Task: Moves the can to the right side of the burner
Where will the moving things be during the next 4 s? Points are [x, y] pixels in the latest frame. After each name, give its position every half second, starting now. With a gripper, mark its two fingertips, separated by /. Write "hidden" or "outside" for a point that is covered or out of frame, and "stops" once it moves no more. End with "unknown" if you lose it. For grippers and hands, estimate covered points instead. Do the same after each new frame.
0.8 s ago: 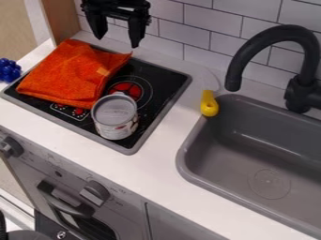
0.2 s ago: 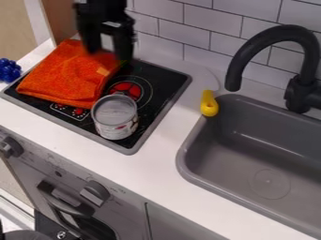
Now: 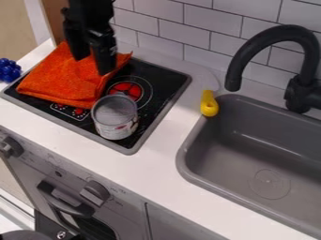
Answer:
small tin can: [115, 116] [115, 116] [115, 116] [115, 116] [120, 116] [134, 117] [147, 117] [154, 115] [156, 116]
black robot gripper: [79, 60]/[104, 74] [69, 83]/[78, 106] [75, 92]/[71, 120] [80, 97]/[74, 126] [92, 101]/[84, 132] [112, 106]/[105, 137] [132, 110]/[126, 143] [141, 107]/[133, 141] [133, 97]/[125, 129]

